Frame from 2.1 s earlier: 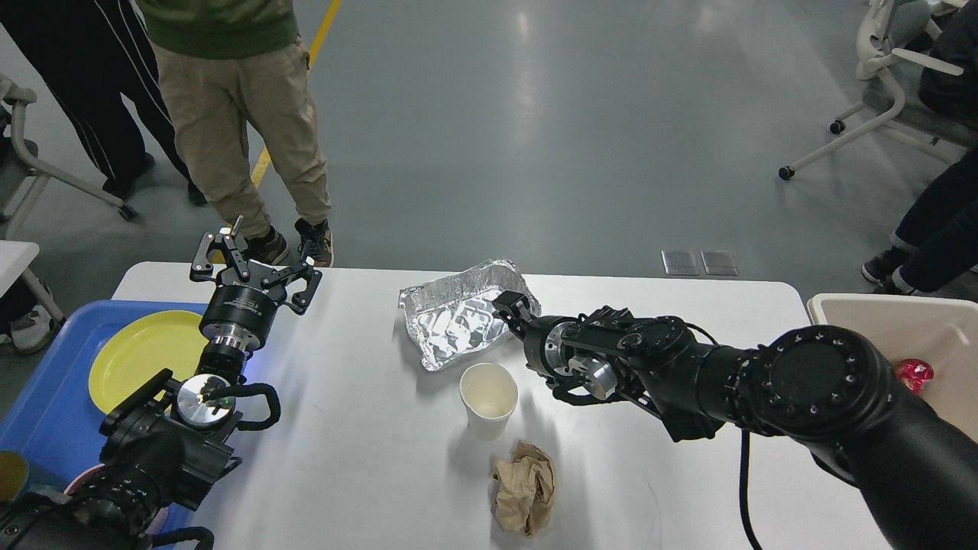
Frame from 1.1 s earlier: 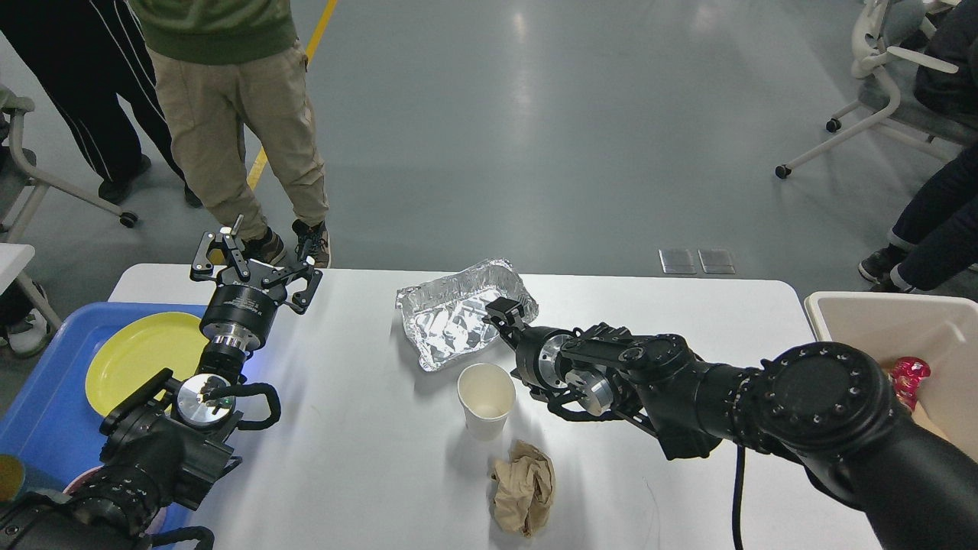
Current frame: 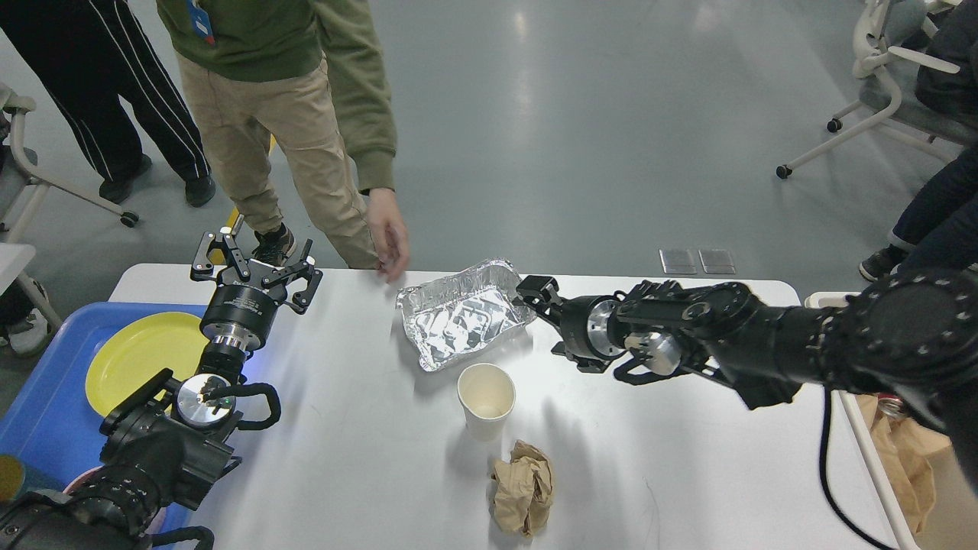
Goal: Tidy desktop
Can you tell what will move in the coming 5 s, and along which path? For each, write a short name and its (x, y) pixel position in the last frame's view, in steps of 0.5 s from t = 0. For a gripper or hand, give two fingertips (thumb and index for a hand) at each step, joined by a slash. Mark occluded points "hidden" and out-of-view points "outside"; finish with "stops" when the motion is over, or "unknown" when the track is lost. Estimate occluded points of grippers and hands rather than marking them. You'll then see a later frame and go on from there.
aluminium foil tray: (463, 313) (524, 361) (524, 361) (524, 361) (524, 361) (519, 359) (564, 273) (519, 266) (658, 275) (874, 308) (956, 386)
white paper cup: (486, 400) (504, 419) (504, 419) (504, 419) (504, 419) (506, 455) (506, 464) stops
crumpled brown paper: (523, 489) (526, 489) (526, 489) (526, 489) (526, 489) (544, 511) stops
human hand: (379, 260)/(388, 281) (495, 284)/(509, 292) (365, 118)/(373, 124) outside outside outside outside outside outside (293, 44)/(303, 53) (293, 47)/(304, 55)
robot's right gripper: (517, 301)/(552, 345) (568, 334)/(624, 366) (582, 370)/(637, 397) (573, 374)/(615, 415) (566, 393)/(566, 393) (576, 382)/(576, 382) (625, 300)/(625, 300) (607, 222)/(607, 222) (740, 253)/(740, 253) outside outside

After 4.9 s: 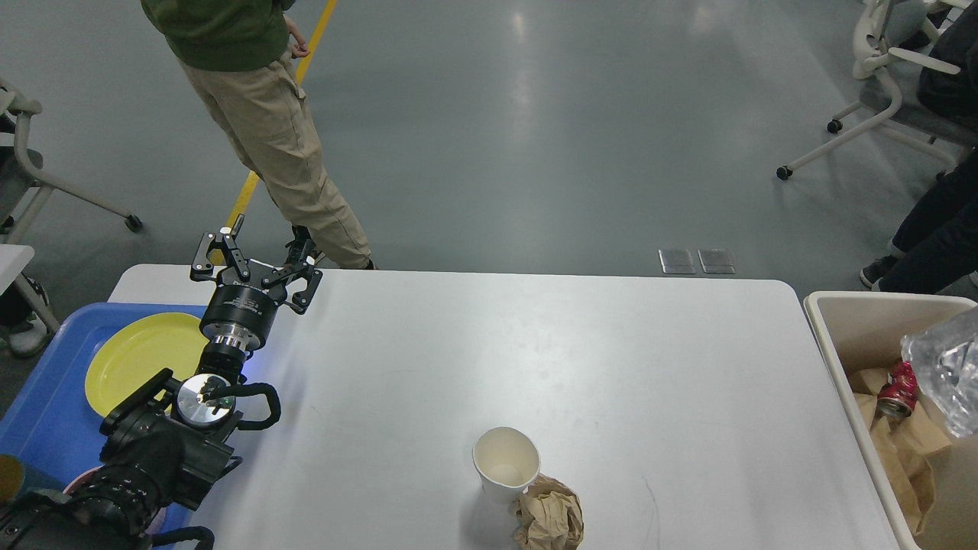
aluminium foil tray: (958, 371) (947, 467) (946, 478) stops
white paper cup: (506, 464) (506, 464) (506, 464) (506, 464) (506, 464) (506, 464) (515, 479) (432, 515) (358, 534) (312, 531) (282, 529)
crumpled brown paper: (549, 516) (549, 516) (549, 516) (549, 516) (549, 516) (549, 516) (562, 530) (593, 523) stops
human hand: (293, 47)/(304, 55) outside outside outside outside outside outside outside outside (385, 150)/(393, 160) (363, 229)/(373, 248)
robot's right gripper: outside outside (905, 215)/(950, 265) (666, 267)/(730, 298) (593, 454)/(665, 471) (509, 453)/(570, 484) (518, 453)/(521, 455) (510, 464)/(510, 464) (509, 445)/(509, 445) (461, 418)/(527, 449) (527, 466)/(597, 494)

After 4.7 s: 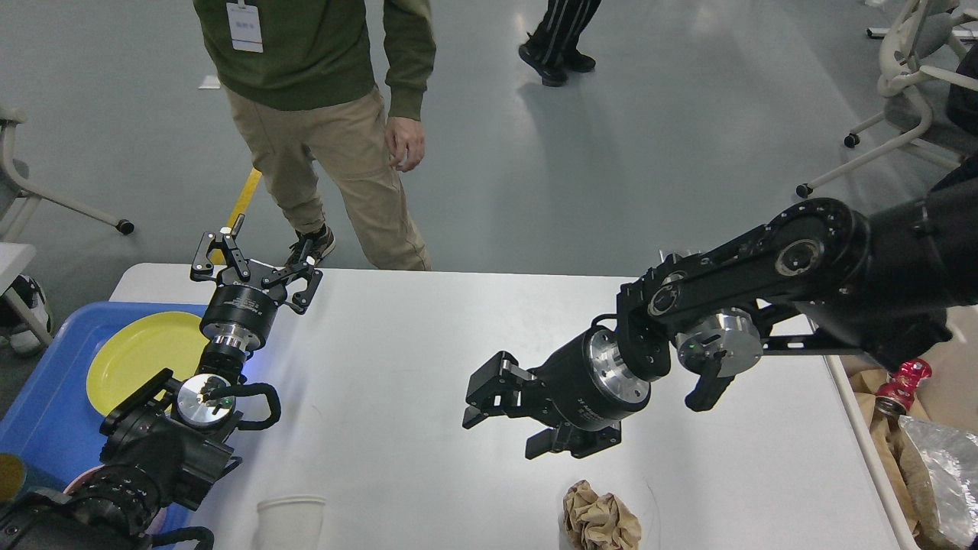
white paper cup: (290, 532) (275, 526) (260, 521) (367, 431) (427, 412) (487, 393) (518, 383) stops
crumpled brown paper: (601, 521) (600, 529) (599, 537) (600, 514) (647, 432) (694, 351) (815, 292) (968, 280) (960, 286) hidden hidden
human hand: (391, 159)/(399, 170) (342, 282)/(354, 307) (293, 404)/(309, 444) (369, 375)/(390, 386) (392, 249)/(408, 259) (414, 124)/(426, 131) (382, 43)/(387, 51) (357, 36)/(362, 44) (353, 43)/(359, 55) stops
robot's right gripper: (464, 424)/(533, 456) (562, 493)/(630, 518) (577, 520)/(638, 548) (591, 544)/(591, 544) (600, 393)/(600, 393) (578, 366)/(578, 366) (831, 298)/(831, 298) (959, 278)/outside (936, 292)/outside (908, 259)/(972, 294) (771, 264)/(827, 303)

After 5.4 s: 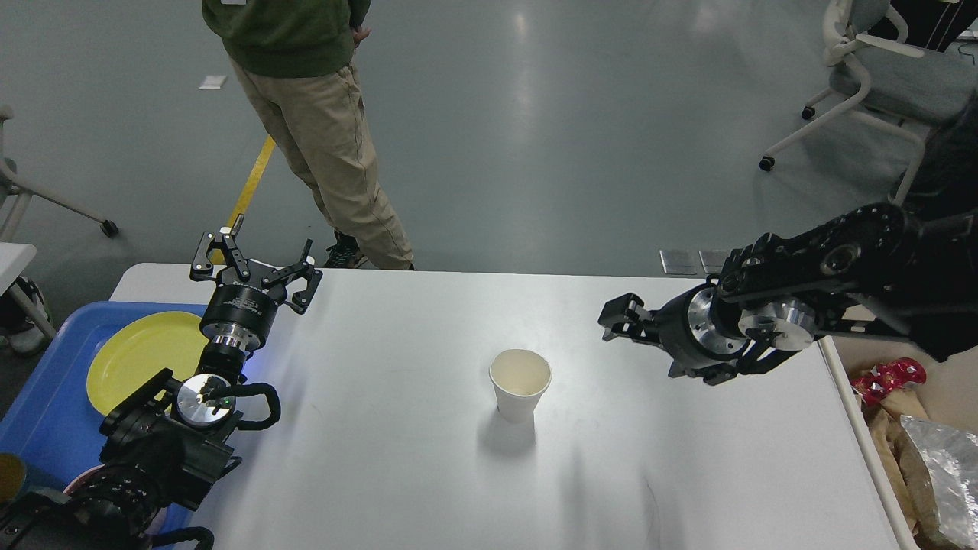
white paper cup: (518, 383) (518, 383) (518, 383) (518, 384) (511, 386) (545, 355) (590, 273) hidden hidden hidden (907, 426)
robot's right gripper: (613, 327)/(673, 359) (538, 380)/(586, 426) (523, 383)/(563, 428) (534, 400)/(534, 400) (524, 406)/(524, 406) (562, 378)/(562, 378) (664, 282)/(664, 282) (908, 295)/(908, 295) outside outside outside

